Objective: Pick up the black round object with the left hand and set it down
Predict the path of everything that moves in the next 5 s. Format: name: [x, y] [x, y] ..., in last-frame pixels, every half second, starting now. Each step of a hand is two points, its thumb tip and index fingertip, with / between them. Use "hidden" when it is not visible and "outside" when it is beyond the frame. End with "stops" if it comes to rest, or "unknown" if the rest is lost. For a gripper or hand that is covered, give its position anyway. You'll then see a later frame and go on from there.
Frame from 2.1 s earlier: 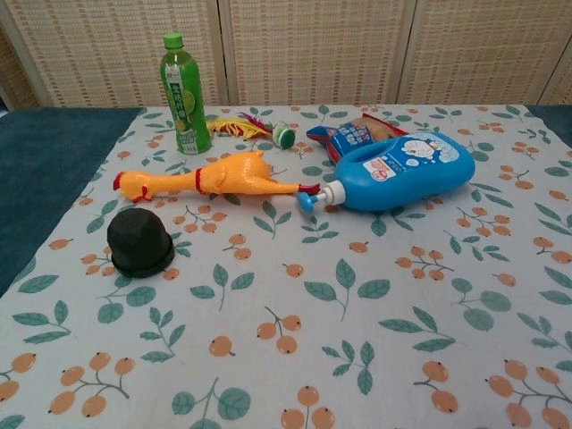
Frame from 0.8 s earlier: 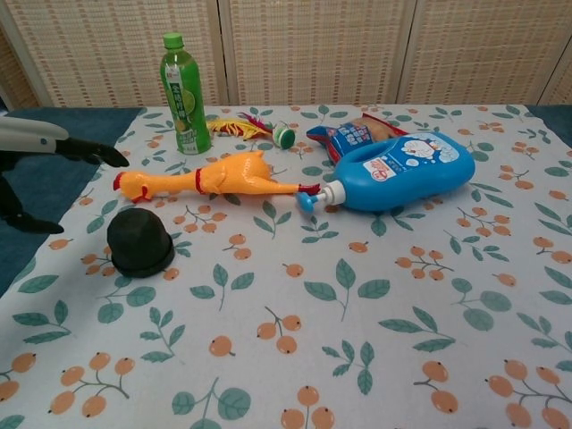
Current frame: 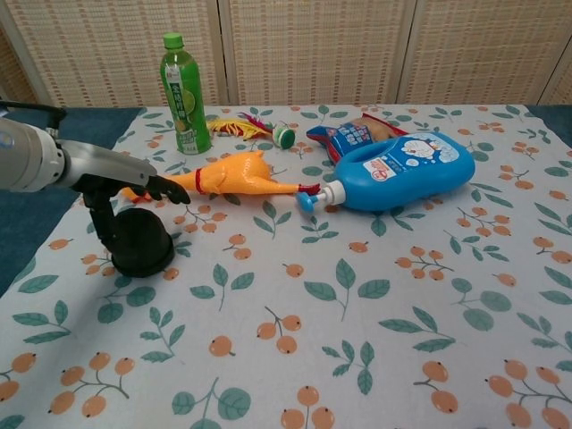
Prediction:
black dome-shaped dice cup: [139, 240] [139, 240] [137, 240] [128, 236] [100, 176] [60, 99] [74, 204] [102, 198] [97, 186] [117, 184] [116, 242]
black round dice tray: [143, 252] [143, 252] [141, 253] [133, 248] [108, 188] [74, 109] [83, 211] [112, 210] [103, 194] [124, 193] [122, 254]
left robot hand: [119, 252]/[189, 201] [123, 271]/[183, 221] [123, 273]/[172, 231] [117, 270]/[161, 229] [91, 214]/[140, 169] [56, 139]/[112, 88] [68, 237]/[120, 192] [93, 235]/[156, 184] [87, 218]/[139, 172] [110, 217]/[159, 169] [109, 270]/[155, 231]

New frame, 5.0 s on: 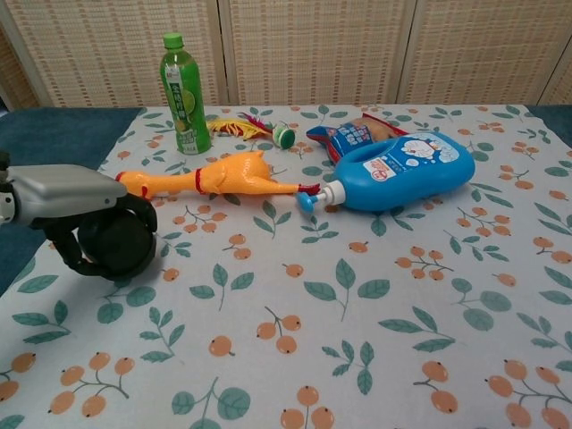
black dome-shaped dice cup: [116, 242] [122, 250] [130, 244] [131, 243] [131, 243] [132, 243] [136, 229] [113, 211] [54, 216] [50, 233] [49, 236]
black round dice tray: [122, 254] [128, 262] [135, 257] [136, 256] [136, 256] [136, 256] [142, 251] stops
left robot hand: [109, 270]/[155, 231] [111, 279]/[173, 220] [107, 261]/[172, 206] [102, 259]/[161, 204] [102, 257]/[154, 209] [107, 253]/[152, 216] [110, 240]/[156, 201] [87, 223]/[134, 182] [27, 224]/[76, 185] [19, 230]/[79, 175] outside

